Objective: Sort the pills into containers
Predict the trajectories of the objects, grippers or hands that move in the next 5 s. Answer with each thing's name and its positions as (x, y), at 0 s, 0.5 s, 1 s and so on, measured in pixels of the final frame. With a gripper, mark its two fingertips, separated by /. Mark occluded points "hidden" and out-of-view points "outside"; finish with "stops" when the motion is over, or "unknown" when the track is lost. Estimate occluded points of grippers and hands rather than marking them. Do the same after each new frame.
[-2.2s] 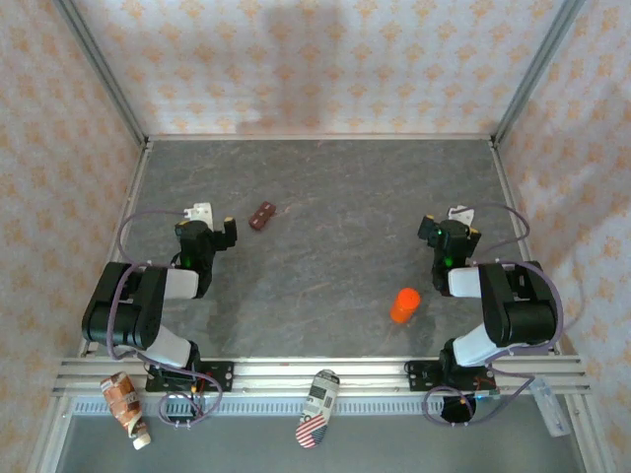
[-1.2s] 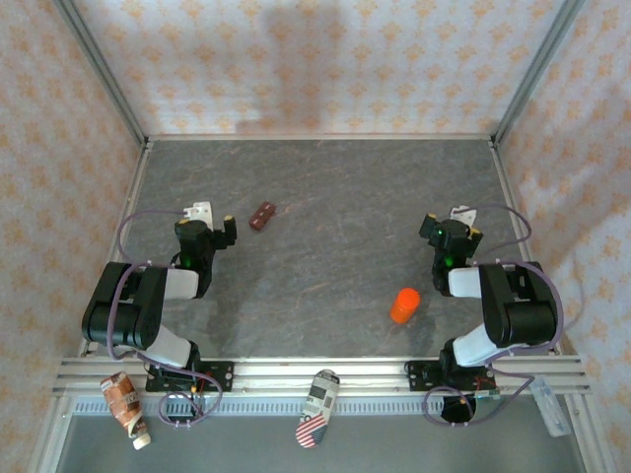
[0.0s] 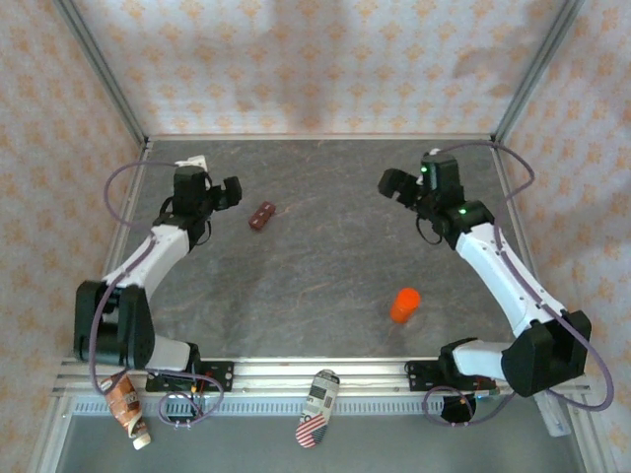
brown pill organizer: (262, 216) (262, 216) (262, 216) (267, 224) (271, 238) (274, 254) stops
robot's left gripper: (197, 190)/(231, 183) (242, 191)/(271, 187) (259, 198)/(288, 195) (274, 206)/(303, 205) (292, 235)/(320, 236) (277, 234)/(308, 233) (205, 227)/(235, 211) (200, 229)/(224, 207) (205, 229)/(228, 207) stops
robot's right gripper: (388, 180)/(419, 194) (366, 206)/(397, 216) (375, 209)/(409, 218) (380, 209)/(414, 218) (384, 209)/(419, 219) (379, 215)/(412, 224) (303, 238)/(330, 225) (276, 252)/(296, 233) (273, 264)/(290, 246) (271, 274)/(287, 256) (271, 273)/(288, 255)

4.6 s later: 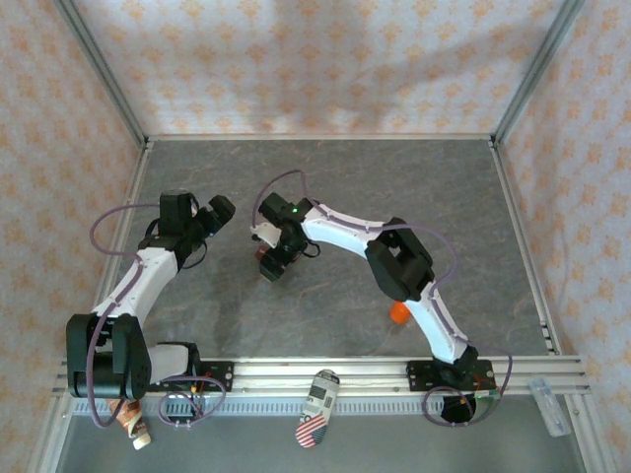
brown pill organizer: (272, 253) (272, 253) (272, 253) (278, 247) (290, 234) (304, 223) (322, 219) stops
robot's left gripper: (205, 229)/(228, 207) (205, 229)/(228, 207) (205, 229)/(228, 206) (206, 229)/(228, 207) (210, 228)/(232, 206) (239, 219)/(258, 197) (276, 213)/(292, 194) (290, 211)/(304, 193) (299, 216)/(314, 197) (303, 215)/(317, 197) (305, 213)/(317, 193)
robot's right gripper: (270, 276)/(285, 258) (272, 271)/(288, 254) (273, 270)/(287, 255) (276, 269)/(286, 258) (286, 268)/(294, 260) (309, 239)/(319, 234) (321, 235)/(333, 230) (319, 239)/(331, 235) stops

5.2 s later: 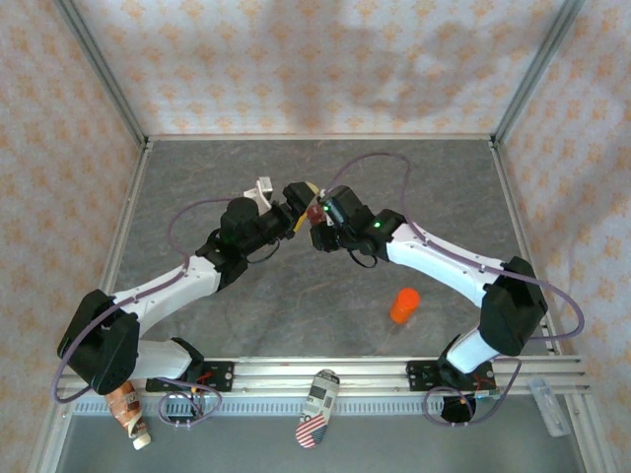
brown pill organizer: (321, 217) (318, 219) (312, 240) (306, 266) (307, 268) (312, 268) stops
robot's left gripper: (307, 211)/(317, 190) (304, 202)/(310, 181) (258, 209)/(272, 187) (249, 222)/(266, 200) (251, 224)/(268, 201) (255, 224)/(272, 202) (251, 226)/(278, 211) (259, 254)/(293, 257) (267, 265)/(300, 277) stops
robot's right gripper: (317, 235)/(328, 232) (316, 237)/(327, 234) (312, 258)/(322, 253) (309, 284)/(319, 276) (314, 285)/(331, 271) (330, 272)/(348, 260) (327, 243)/(350, 236) (326, 247)/(349, 244) (325, 253)/(347, 250) stops

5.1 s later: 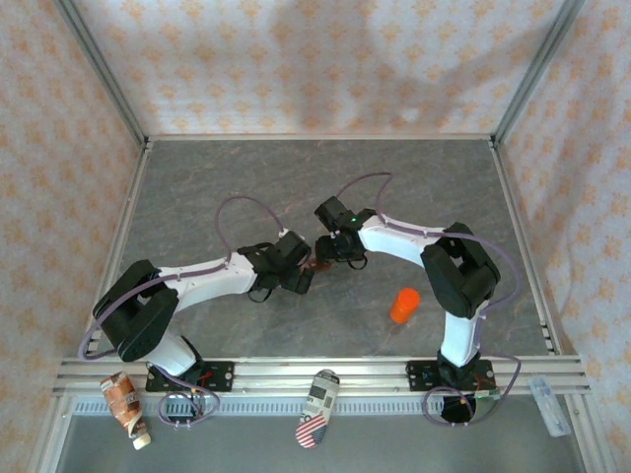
robot's left gripper: (271, 265)/(303, 277) (268, 253)/(301, 265) (268, 247)/(301, 259) (262, 243)/(295, 254) (264, 244)/(297, 254) (269, 226)/(303, 235) (268, 237)/(302, 239) (281, 263)/(313, 261) (291, 268)/(322, 266) (302, 260)/(333, 258) (302, 253)/(333, 251)
robot's right gripper: (324, 257)/(347, 254) (324, 257)/(346, 255) (324, 257)/(346, 255) (324, 257)/(346, 255) (324, 257)/(346, 255) (324, 247)/(347, 244) (342, 233)/(379, 231) (392, 261)/(432, 265) (397, 278)/(437, 283) (396, 285)/(436, 290) (391, 288)/(429, 293)

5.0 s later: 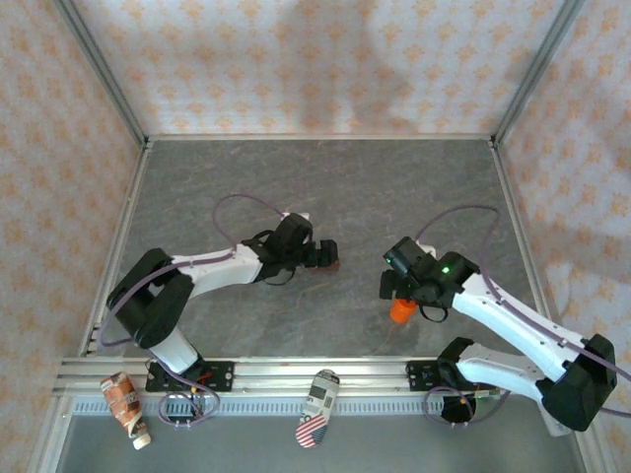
orange pill bottle: (404, 305) (404, 305) (391, 283) (369, 247) (347, 210) (332, 203) (322, 217) (317, 218) (319, 217) (315, 213) (315, 213)
robot's left gripper: (301, 252)/(332, 251) (278, 244)/(309, 240) (274, 243)/(306, 239) (257, 232)/(292, 234) (272, 216)/(304, 231) (297, 208)/(322, 233) (310, 203)/(332, 229) (315, 207)/(333, 229) (319, 212)/(331, 226) stops
robot's right gripper: (391, 288)/(429, 293) (390, 299)/(422, 303) (395, 300)/(413, 303) (358, 233)/(378, 234) (341, 180)/(359, 182) (329, 194)/(344, 195) (320, 212)/(334, 213) (315, 210)/(328, 211) (314, 212)/(328, 214) (331, 194)/(354, 202) (334, 193)/(358, 207)

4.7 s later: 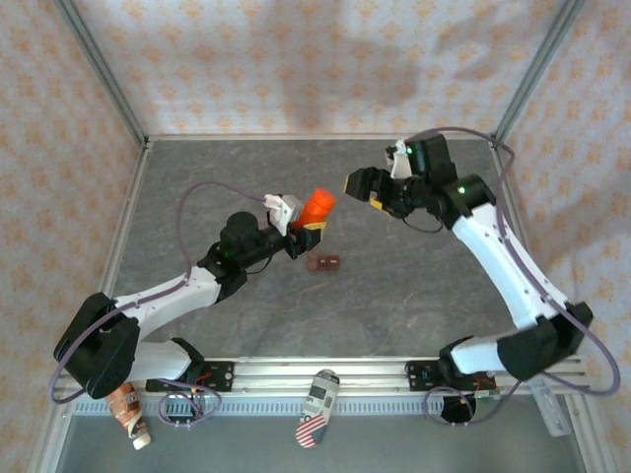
robot's right gripper: (347, 190)/(371, 201) (325, 192)/(349, 206) (321, 195)/(341, 206) (323, 202)/(339, 209) (324, 203)/(335, 203) (337, 182)/(360, 196) (323, 193)/(344, 208) (321, 196)/(336, 206) (324, 200)/(334, 201) (338, 188)/(359, 197) (330, 195)/(354, 209)

